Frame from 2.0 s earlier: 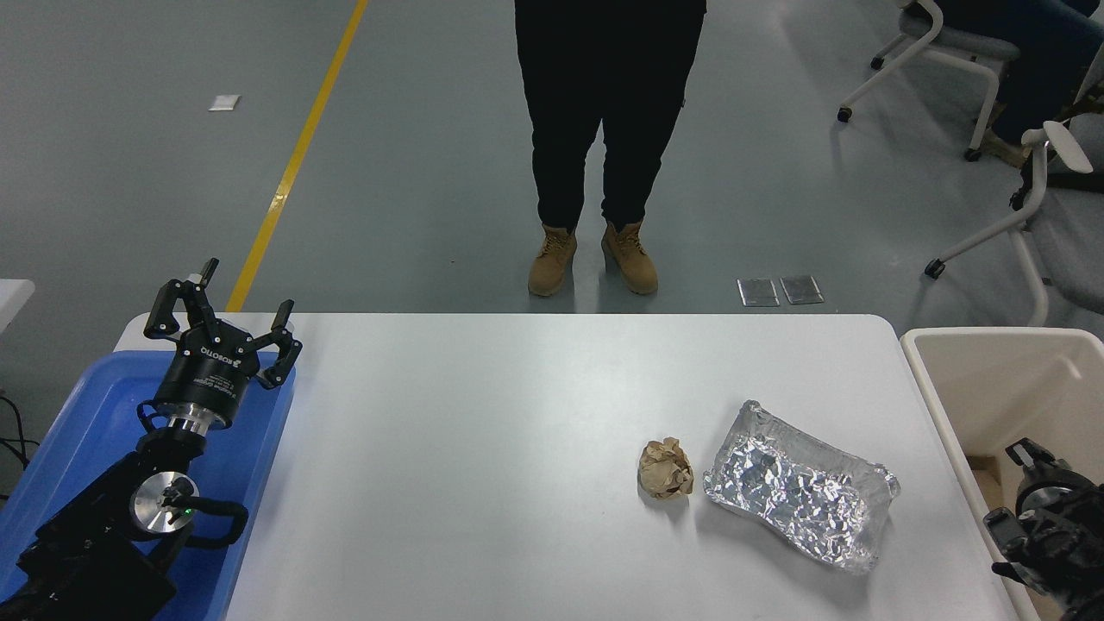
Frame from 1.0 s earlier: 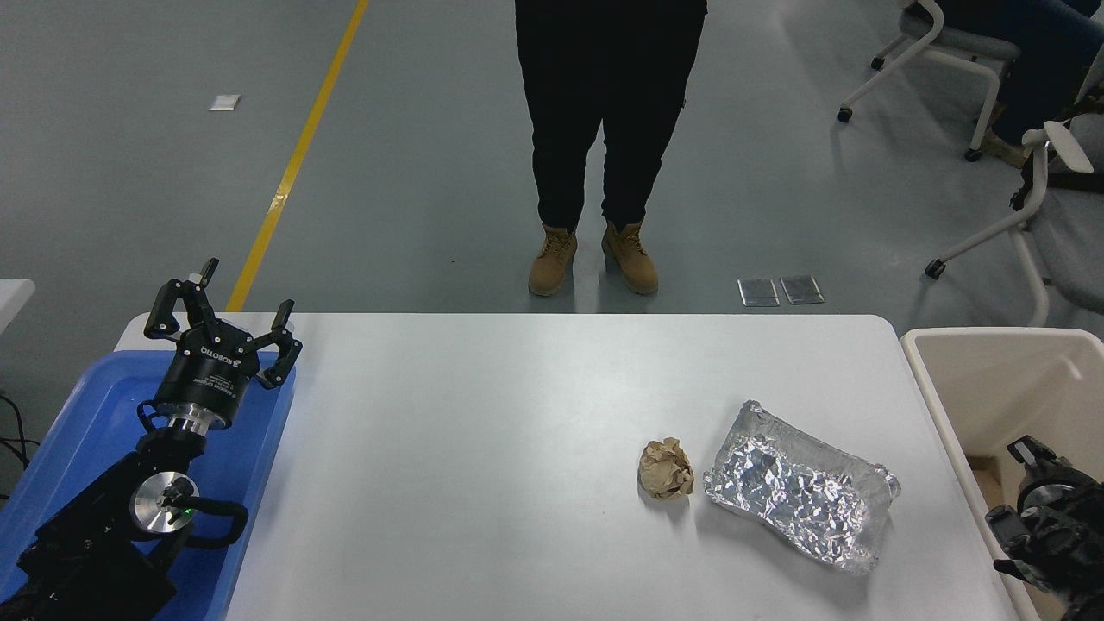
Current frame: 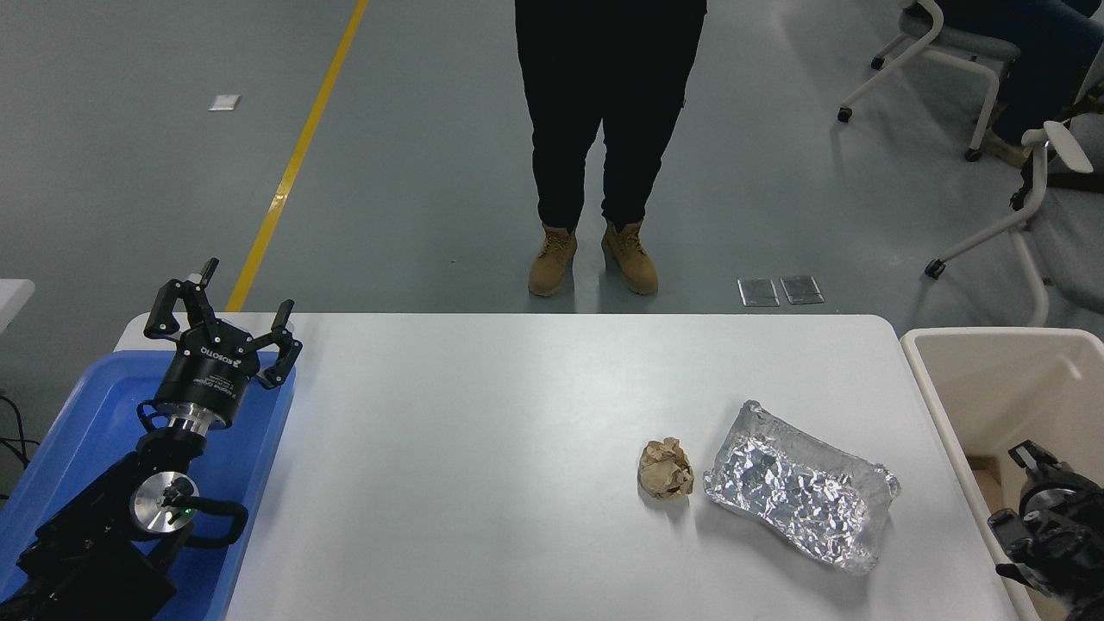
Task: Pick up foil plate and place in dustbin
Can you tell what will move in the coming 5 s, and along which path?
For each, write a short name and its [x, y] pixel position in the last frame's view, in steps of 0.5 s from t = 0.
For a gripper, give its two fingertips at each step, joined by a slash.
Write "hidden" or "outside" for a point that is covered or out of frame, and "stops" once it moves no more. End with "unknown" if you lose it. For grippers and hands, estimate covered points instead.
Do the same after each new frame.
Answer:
robot's right gripper: [1060, 462]/[1079, 481] [1086, 383]/outside [1022, 245]/[1093, 289] [892, 240]/[973, 279] [850, 245]/[952, 272] [836, 230]/[944, 252] [875, 344]/[975, 364] [880, 433]/[964, 460] [867, 494]/[940, 527] [880, 518]/[887, 522] [872, 521]/[872, 521]

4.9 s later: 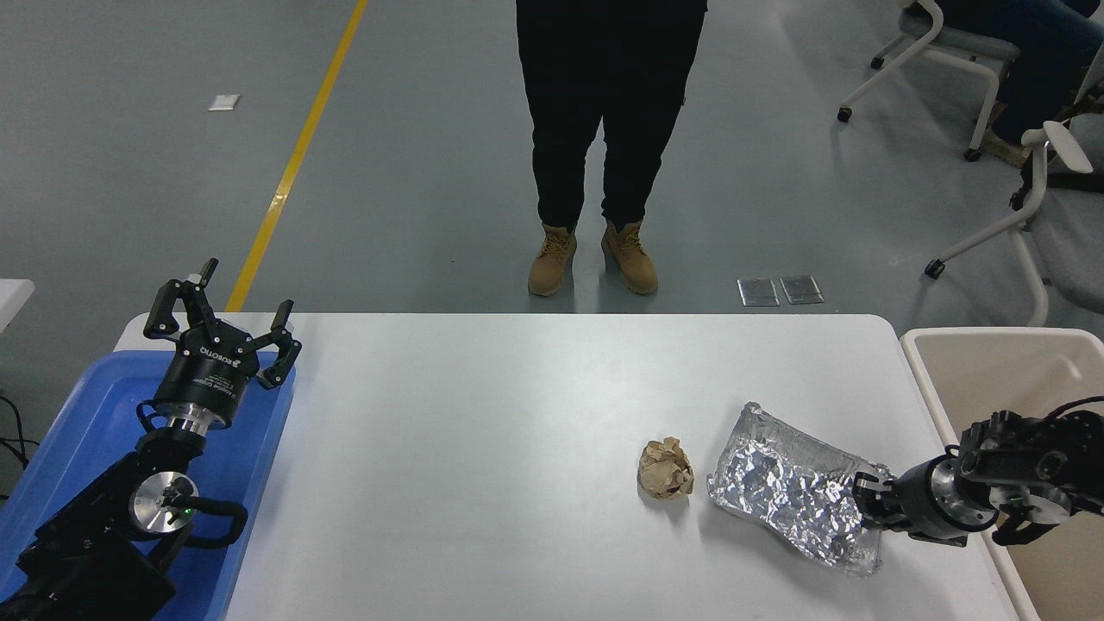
crinkled foil plate: [804, 492] [811, 447] [851, 313] [877, 215] [917, 149] [1064, 99] [1088, 228] [1090, 357] [1072, 444] [1043, 530] hidden
robot's right gripper: [873, 522]/[873, 522] [886, 472]/[886, 472] [938, 338]/[938, 338] [978, 202]/[978, 202] [1023, 158]/[1023, 158] outside outside outside outside outside outside

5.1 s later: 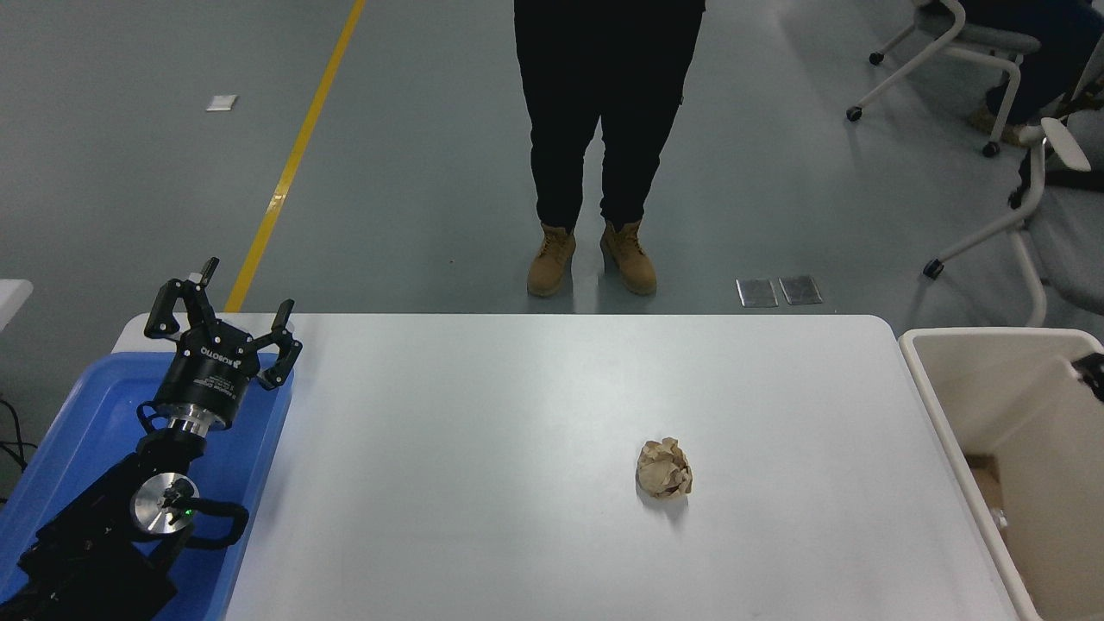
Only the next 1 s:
robot's right gripper: [1102, 393]/outside [966, 216]/[1031, 263] [901, 206]/[985, 239]

